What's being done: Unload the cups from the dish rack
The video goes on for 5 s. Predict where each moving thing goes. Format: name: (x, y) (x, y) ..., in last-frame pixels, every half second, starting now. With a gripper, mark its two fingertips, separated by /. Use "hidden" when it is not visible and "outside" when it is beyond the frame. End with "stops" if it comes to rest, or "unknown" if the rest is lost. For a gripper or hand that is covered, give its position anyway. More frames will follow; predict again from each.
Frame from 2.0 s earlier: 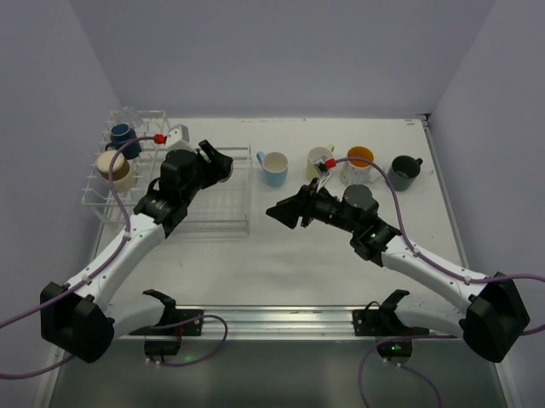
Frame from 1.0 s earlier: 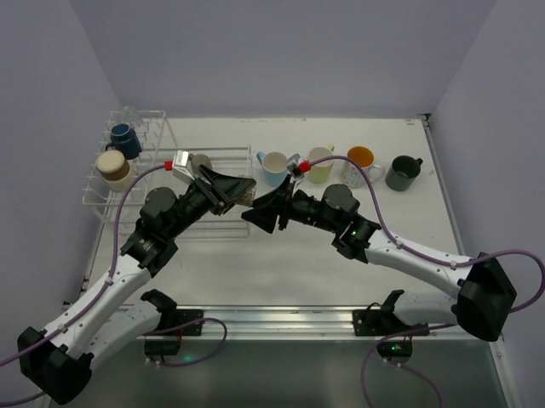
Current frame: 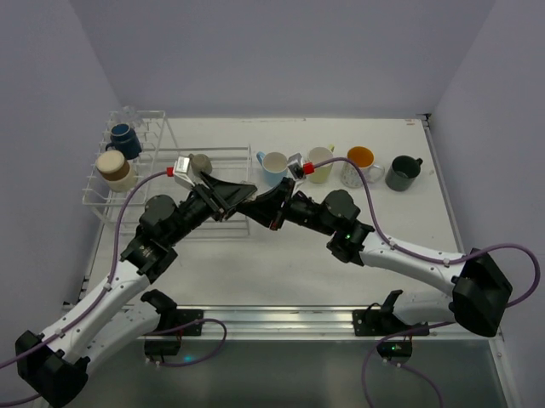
small speckled beige cup: (247, 199) (263, 202) hidden (293, 203) stops
small grey-olive mug: (200, 164) (200, 164) (200, 164) hidden hidden hidden hidden hidden (228, 174) (248, 186) (259, 188)
robot's left gripper: (250, 195)/(254, 187) (215, 182)/(237, 175) (199, 191)/(228, 187) (200, 189)/(231, 185) (196, 173)/(225, 167) (191, 170)/(217, 162) (190, 164)/(211, 158) (196, 165)/(213, 159) (218, 173)/(231, 166) (245, 188)/(250, 184) (248, 191)/(252, 185)
robot's right gripper: (239, 205)/(239, 204) (254, 212)/(255, 211) (280, 204)/(281, 204) (284, 210)/(289, 208) (280, 202)/(300, 195) (281, 215)/(301, 205) (278, 218)/(295, 206) (277, 213)/(293, 203) (265, 209)/(275, 204) (252, 203)/(258, 198) (248, 197)/(248, 197)

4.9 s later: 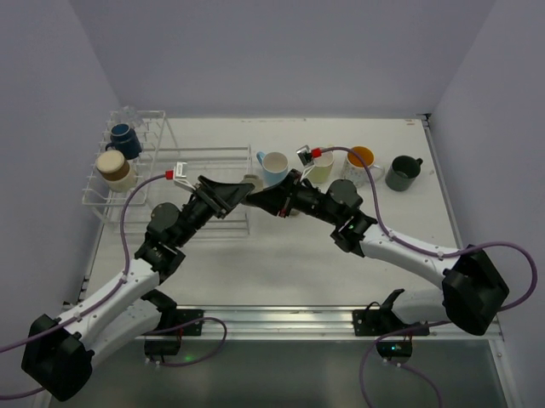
small grey-olive mug: (252, 187) (279, 192) (313, 206) (322, 205) (321, 202) (321, 201) (321, 201) (321, 201) (321, 201) hidden (321, 201)
cream tumbler with brown band: (116, 171) (116, 171) (116, 171) (116, 171) (116, 171) (116, 171) (116, 171) (116, 171) (120, 160) (173, 159) (223, 175)
robot's left gripper: (249, 190)/(252, 185) (222, 172)/(239, 169) (157, 189)/(189, 187) (139, 193)/(174, 187) (148, 165)/(185, 157) (111, 157)/(145, 137) (92, 170)/(124, 149) (98, 174)/(124, 158) (93, 162)/(117, 146) (165, 151)/(180, 146) (224, 174)/(229, 174)
robot's right gripper: (248, 197)/(249, 196) (267, 204)/(267, 204) (310, 212)/(310, 212) (314, 206)/(315, 206) (305, 202)/(320, 201) (301, 197)/(325, 194) (296, 201)/(319, 197) (296, 200)/(318, 197) (298, 199)/(318, 194) (287, 208)/(296, 195) (253, 201)/(258, 187)

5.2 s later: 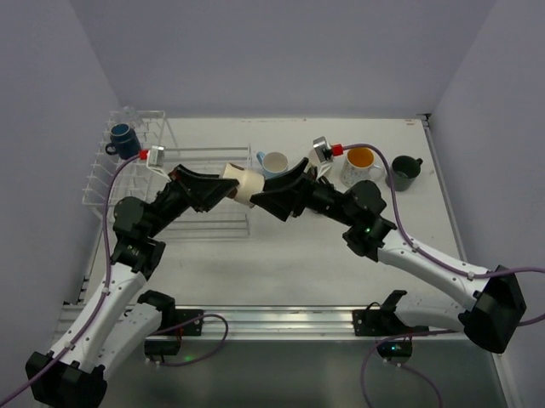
cream tumbler with brown band: (243, 184) (257, 188) (327, 199) (351, 203) stops
dark blue mug: (124, 142) (124, 142) (124, 142) (124, 142) hidden hidden (124, 142) (124, 142) (124, 142) (124, 143) (166, 151)
robot's left gripper: (233, 177)/(237, 180) (236, 183)/(242, 191) (201, 185)/(227, 196) (198, 201)/(225, 211) (186, 199)/(216, 205) (150, 142)/(187, 135) (99, 127)/(133, 109) (108, 141)/(138, 125) (113, 140)/(135, 130) (111, 144)/(133, 133) (114, 136)/(137, 125)
robot's right gripper: (252, 197)/(256, 185) (253, 198)/(253, 198) (338, 194)/(339, 194) (342, 199)/(343, 199) (339, 203)/(348, 203) (335, 191)/(353, 193) (325, 200)/(341, 200) (320, 201)/(334, 199) (318, 202)/(333, 201) stops

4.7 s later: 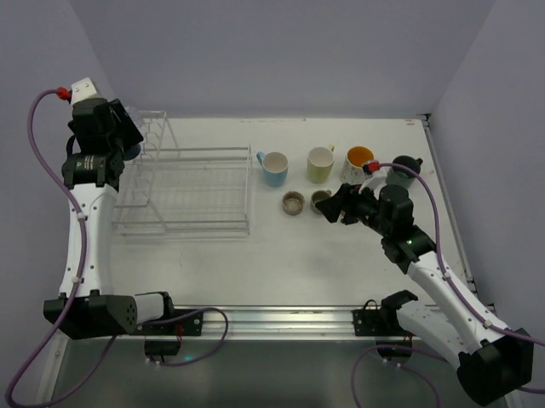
dark blue mug: (124, 144) (195, 156) (249, 172) (274, 180) (288, 199) (300, 223) (307, 239) (306, 239) (306, 239) hidden hidden
robot's left gripper: (108, 141)/(130, 130) (161, 138)/(181, 131) (244, 173)/(256, 170) (261, 175)/(270, 175) (255, 177)/(273, 180) (214, 185)/(242, 194) (189, 192)/(221, 198) (184, 193)/(217, 196) (170, 140)/(208, 135) (121, 103)/(155, 88) (113, 103)/(140, 89)
robot's right gripper: (317, 203)/(332, 201) (304, 204)/(316, 200) (269, 197)/(276, 186) (265, 197)/(270, 188) (276, 198)/(277, 196) (310, 229)/(313, 229) (296, 241)/(299, 240) (289, 243)/(301, 239) (285, 225)/(301, 218) (284, 241)/(299, 233) (282, 241)/(296, 233)

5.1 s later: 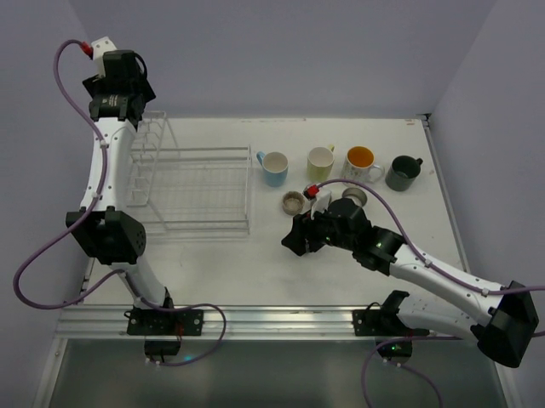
clear drinking glass: hidden hidden hidden hidden (224, 148) (239, 182) (258, 200) (281, 209) (331, 222) hidden (350, 235)
robot's left gripper: (111, 106)/(138, 93) (118, 118)/(140, 108) (122, 118)/(137, 111) (121, 100)/(137, 91) (215, 145)/(224, 143) (230, 181)/(233, 183) (257, 194)/(259, 196) (253, 192)/(262, 196) (224, 182)/(250, 189) (196, 188)/(228, 195) (191, 196)/(222, 204)
robot's right gripper: (282, 241)/(296, 232) (282, 241)/(296, 233) (282, 241)/(296, 233) (286, 226)/(299, 218) (284, 210)/(293, 200) (268, 213)/(274, 205) (258, 215)/(261, 210) (273, 213)/(273, 213) (321, 227)/(322, 227) (345, 236)/(347, 236) (341, 237)/(343, 238)

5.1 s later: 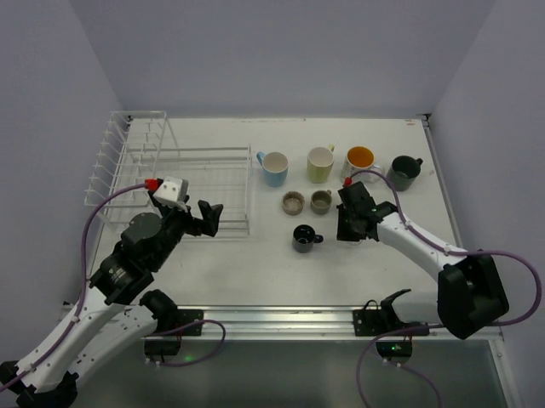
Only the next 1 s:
robot's right gripper: (339, 238)/(341, 238) (331, 233)/(344, 234) (340, 203)/(366, 204)

